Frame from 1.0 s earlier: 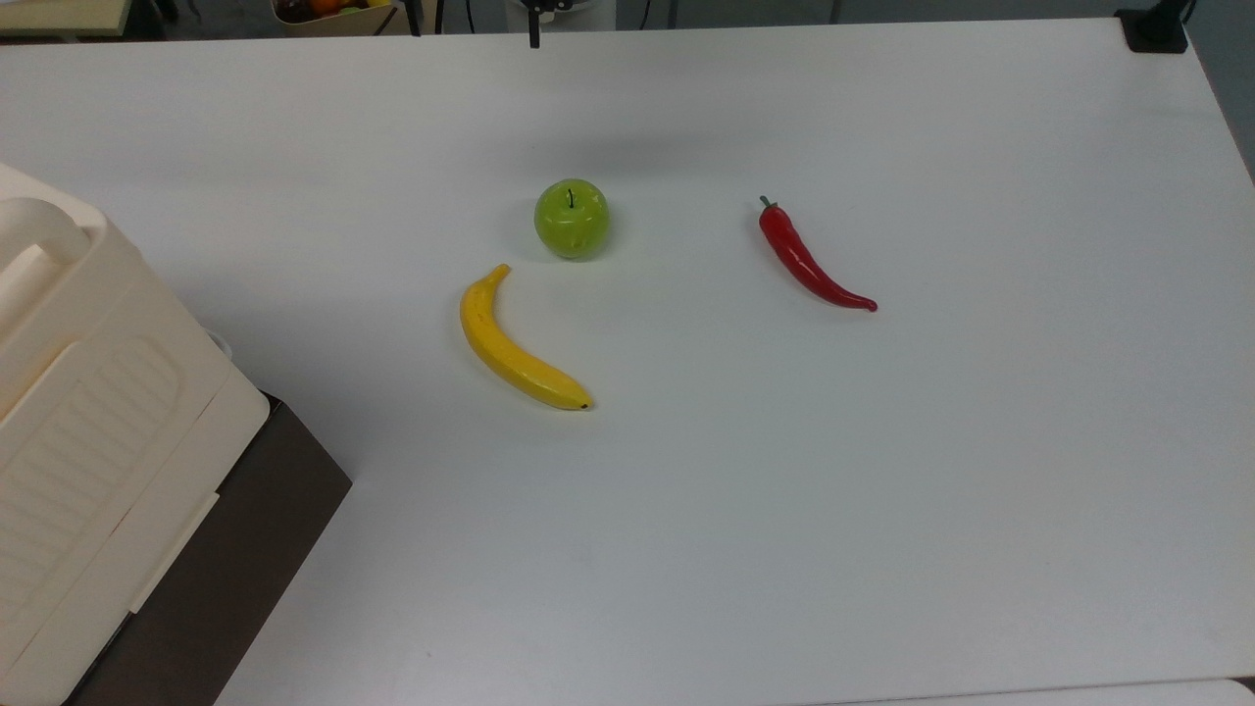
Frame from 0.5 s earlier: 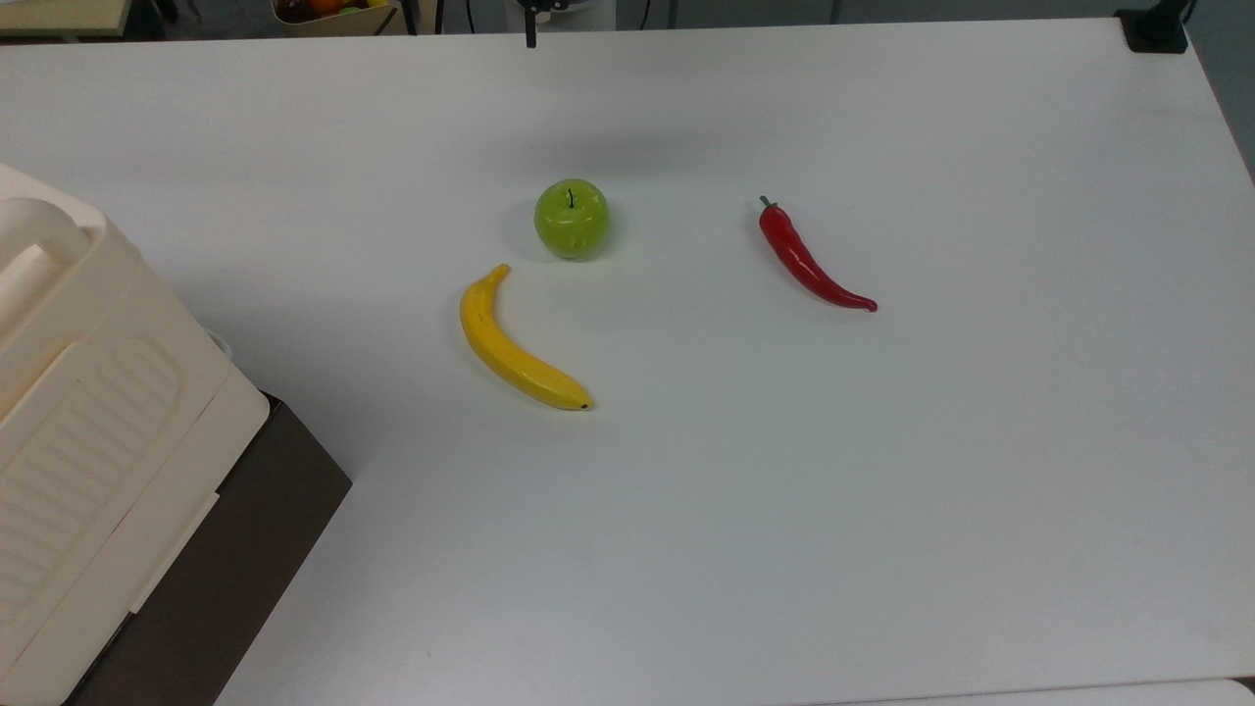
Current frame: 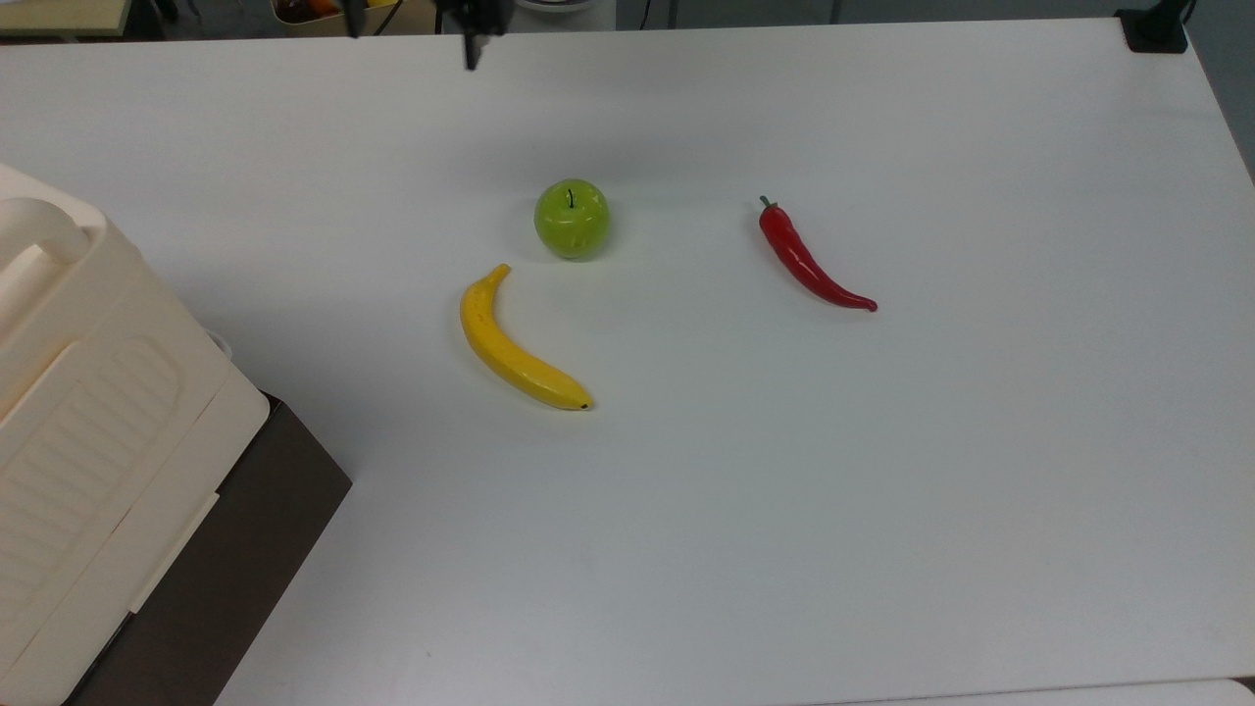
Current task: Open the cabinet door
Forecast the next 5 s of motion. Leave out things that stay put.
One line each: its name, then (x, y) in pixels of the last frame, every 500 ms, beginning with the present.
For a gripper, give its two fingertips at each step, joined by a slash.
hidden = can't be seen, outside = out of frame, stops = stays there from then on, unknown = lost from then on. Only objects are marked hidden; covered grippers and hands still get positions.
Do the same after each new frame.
cream plastic cabinet door: (39, 208) (39, 208) (39, 208) (39, 208) (39, 208) (39, 208) (39, 208) (39, 208) (42, 207) (54, 201) (64, 190)
gripper: (366, 34)/(472, 63) (217, 93)/(319, 139) (145, 169)/(249, 216) (128, 241)/(226, 284) (133, 270)/(205, 301) (136, 278)/(198, 306) (150, 288)/(180, 302) (155, 290)/(171, 298) (160, 282)/(176, 290) (181, 242)/(203, 253) (147, 139)/(244, 189)

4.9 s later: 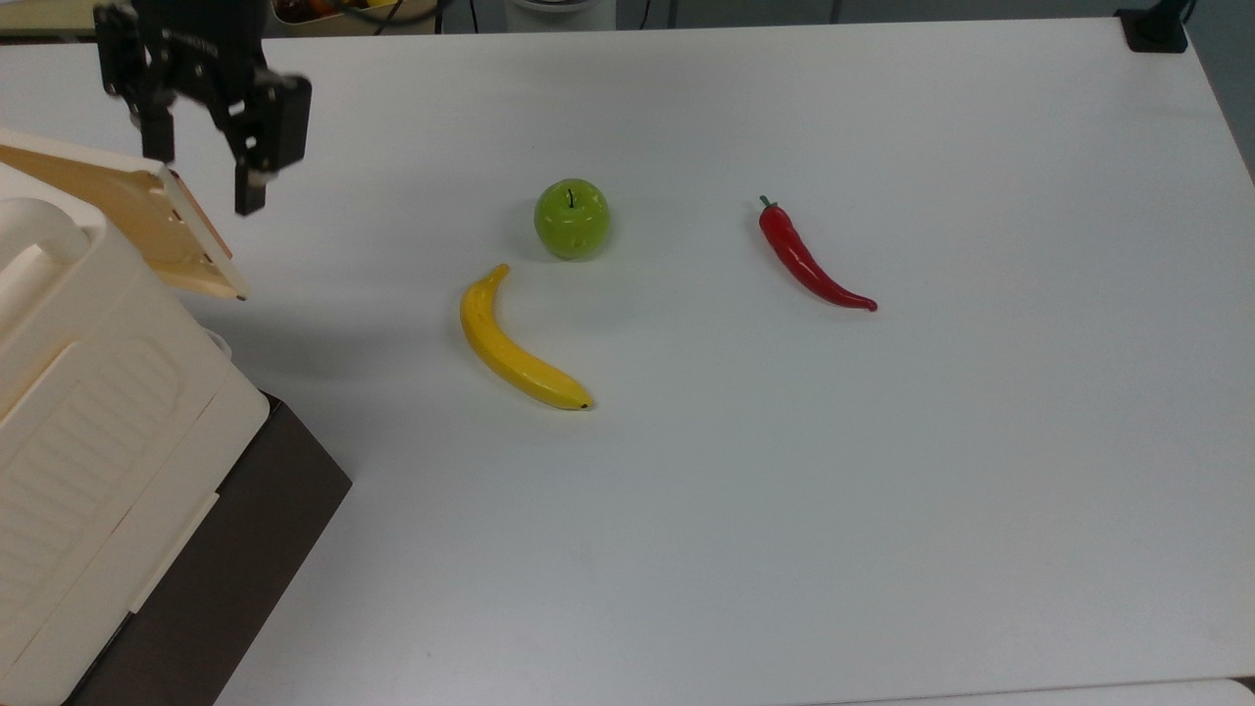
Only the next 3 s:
cream plastic cabinet door: (63, 192) (68, 185) (70, 179) (75, 151) (65, 93) (32, 46) (6, 33)
gripper: (163, 170)/(242, 211) (87, 69)/(198, 123) (70, 137)/(186, 188) (98, 136)/(214, 188) (114, 29)/(237, 66) (145, 11)/(269, 38) (359, 81)/(474, 96)

